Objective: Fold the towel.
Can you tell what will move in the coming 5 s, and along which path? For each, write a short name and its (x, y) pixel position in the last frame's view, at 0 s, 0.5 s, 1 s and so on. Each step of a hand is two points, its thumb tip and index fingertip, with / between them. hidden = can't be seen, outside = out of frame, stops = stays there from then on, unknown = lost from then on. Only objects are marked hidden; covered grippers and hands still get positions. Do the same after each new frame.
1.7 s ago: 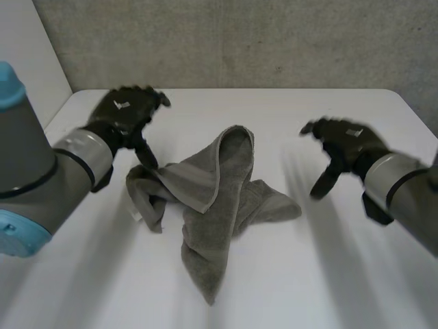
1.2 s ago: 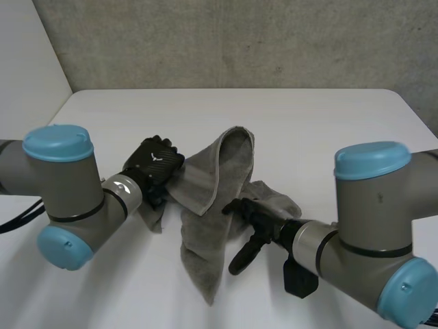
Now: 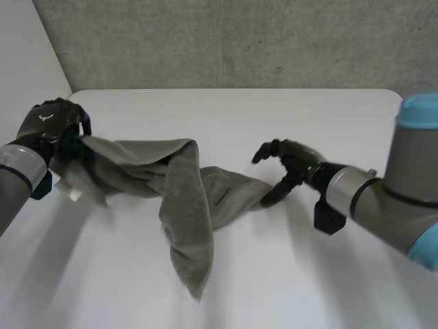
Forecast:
gray towel: (171, 193) (171, 204) (171, 203) (170, 202) (168, 199) (166, 199) (159, 206) (161, 208) (215, 201) (250, 197) (250, 197)
left hand: (81, 150)/(88, 134) (101, 174)/(109, 117) (144, 187)/(152, 144) (144, 182)/(146, 163) (130, 167)/(135, 149) (118, 158)/(125, 140) (107, 171)/(118, 148) (109, 181)/(115, 151) (120, 189)/(125, 151) (150, 173)/(160, 134) (176, 169)/(188, 134)
right hand: (264, 204)/(254, 162) (224, 238)/(217, 193) (213, 243)/(212, 201) (207, 236)/(207, 195) (244, 198)/(239, 175) (268, 174)/(256, 161) (239, 206)/(218, 177) (243, 204)/(229, 180) (310, 186)/(296, 163) (344, 193)/(330, 149) (323, 207)/(312, 175)

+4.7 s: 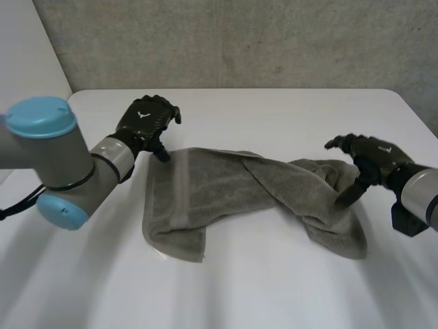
gray towel: (250, 197) (250, 197) (253, 206) (254, 210) (254, 210) (259, 212) (265, 216) (267, 223) (268, 230) (259, 202) (223, 99)
left hand: (167, 160)/(179, 123) (181, 175)/(194, 141) (195, 184)/(211, 147) (204, 183)/(219, 156) (207, 178)/(217, 165) (188, 185)/(199, 170) (163, 199)/(175, 185) (151, 204)/(162, 190) (143, 199)/(153, 186) (131, 161)/(142, 148) (107, 41)/(120, 28)
right hand: (339, 204)/(326, 147) (313, 210)/(303, 194) (311, 240)/(297, 225) (311, 251)/(296, 235) (310, 250)/(296, 234) (337, 223)/(309, 187) (355, 224)/(326, 169) (350, 240)/(334, 196) (344, 249)/(334, 226) (346, 245)/(333, 225) outside

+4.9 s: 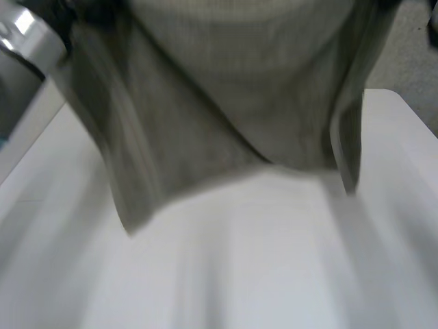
gray towel: (222, 89) (223, 138) (224, 186) (227, 181) (230, 177) (236, 171) (230, 176) (236, 183) (234, 178) (234, 181) (234, 182)
left hand: (103, 21)/(116, 8) (124, 121)/(135, 108) (145, 221)/(154, 207) (142, 216)/(149, 202) (143, 214)/(150, 199) (128, 198)/(137, 184) (92, 172)/(101, 157) (115, 160)/(124, 147) (125, 154)/(134, 140) (117, 153)/(134, 115) (117, 186)/(131, 136)
right hand: outside outside (339, 195)/(326, 180) (365, 174)/(356, 161) (378, 167)/(369, 155) (387, 163)/(379, 150) (393, 164)/(378, 149) (365, 155)/(351, 141) (344, 151)/(332, 136) (354, 148)/(335, 104) (358, 198)/(339, 156)

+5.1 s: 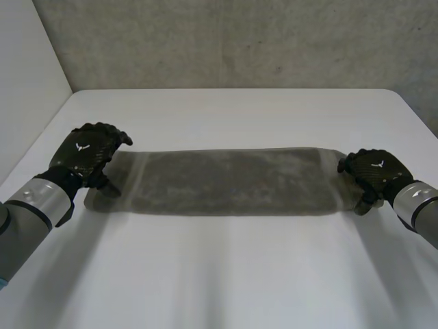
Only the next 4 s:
gray towel: (234, 182) (246, 183) (285, 187) (272, 193) (266, 195) (265, 195) (269, 197) (276, 200) (283, 203)
left hand: (118, 195)/(131, 143) (119, 195)/(133, 144) (116, 196)/(128, 144) (132, 183)/(148, 129) (201, 192)/(226, 145) (230, 196)/(249, 151) (212, 197)/(222, 146) (193, 207)/(201, 153) (174, 217)/(180, 159)
right hand: (359, 211)/(340, 171) (381, 192)/(372, 177) (353, 134)/(336, 107) (276, 169)/(249, 123) (307, 215)/(281, 159) (329, 237)/(308, 188) (335, 234)/(319, 196) (349, 225)/(335, 196) (362, 216)/(352, 197)

